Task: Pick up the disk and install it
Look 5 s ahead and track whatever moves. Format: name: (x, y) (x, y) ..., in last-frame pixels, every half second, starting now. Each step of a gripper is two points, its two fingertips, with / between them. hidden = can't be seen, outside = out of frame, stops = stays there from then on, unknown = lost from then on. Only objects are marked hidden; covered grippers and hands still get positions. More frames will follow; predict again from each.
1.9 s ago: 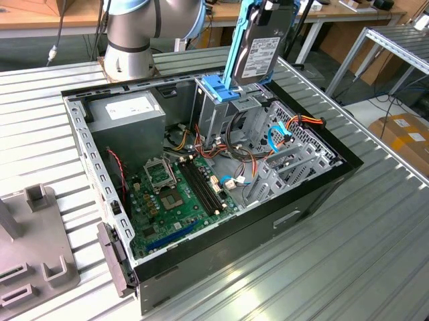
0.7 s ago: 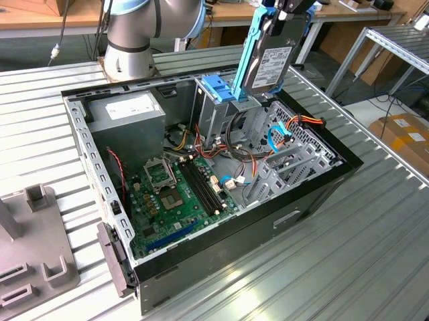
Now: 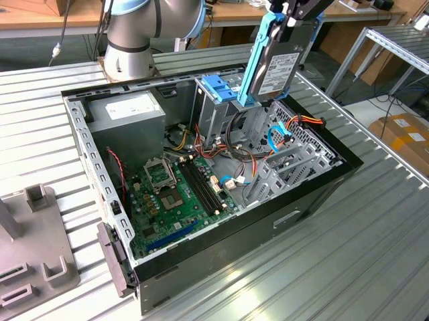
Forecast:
hard disk in blue caddy: (281, 57) (285, 60) (289, 63) (292, 66) (295, 68) (298, 71) (305, 77) (312, 85) (318, 91) stops
gripper: (270, 32)/(282, 41) (275, 36)/(287, 45) (277, 37)/(289, 46) (277, 37)/(289, 46) (277, 37)/(289, 46) (285, 43)/(297, 53) (298, 54)/(312, 64) (305, 59)/(319, 70) (314, 66)/(328, 78) stops

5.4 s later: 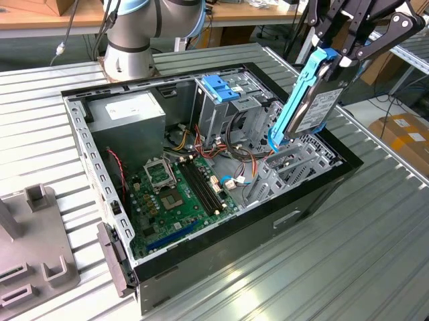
hard disk in blue caddy: (320, 93) (322, 95) (324, 97) (326, 99) (327, 101) (327, 103) (325, 106) (323, 108) (322, 110) (320, 113) (319, 115)
gripper: (315, 67)/(330, 79) (318, 69)/(332, 81) (322, 73)/(337, 84) (323, 75)/(338, 87) (323, 76)/(338, 88) (323, 76)/(338, 88) (323, 76)/(338, 88) (321, 80)/(336, 91) (318, 85)/(332, 97) (317, 88)/(331, 99) (314, 93)/(328, 104)

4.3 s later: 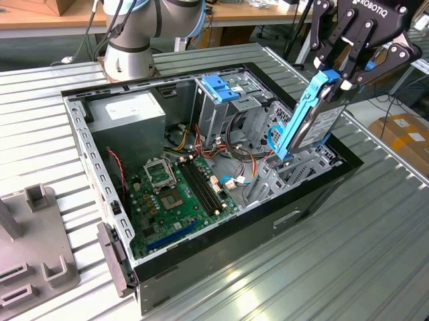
hard disk in blue caddy: (320, 112) (319, 114) (318, 116) (317, 118) (316, 119) (315, 120) (314, 121) (312, 120) stops
gripper: (318, 87)/(331, 99) (315, 92)/(329, 103) (314, 93)/(328, 104) (314, 94)/(327, 106) (313, 96)/(326, 107) (312, 97)/(325, 109) (311, 98)/(324, 109) (310, 97)/(323, 109) (309, 98)/(322, 109) stops

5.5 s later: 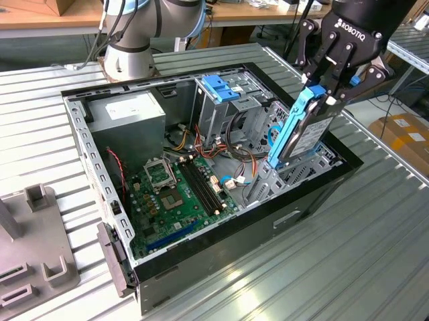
hard disk in blue caddy: (308, 123) (307, 125) (305, 128) (303, 133) (300, 138) (297, 143) (294, 148) (284, 165) (280, 173) stops
gripper: (305, 100)/(318, 112) (304, 103)/(316, 114) (304, 103)/(316, 115) (302, 107)/(314, 118) (299, 113)/(311, 125) (296, 121)/(307, 132) (292, 128)/(303, 140) (291, 129)/(304, 142) stops

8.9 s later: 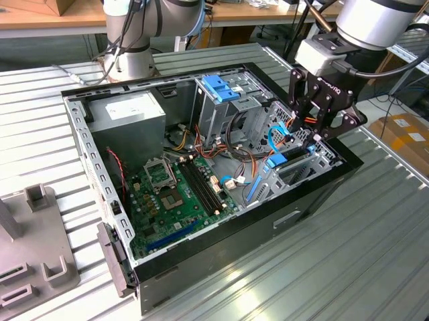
gripper: (294, 130)/(307, 143) (291, 128)/(304, 141) (291, 128)/(303, 141) (291, 128)/(303, 141) (288, 125)/(300, 138) (288, 128)/(300, 141) stops

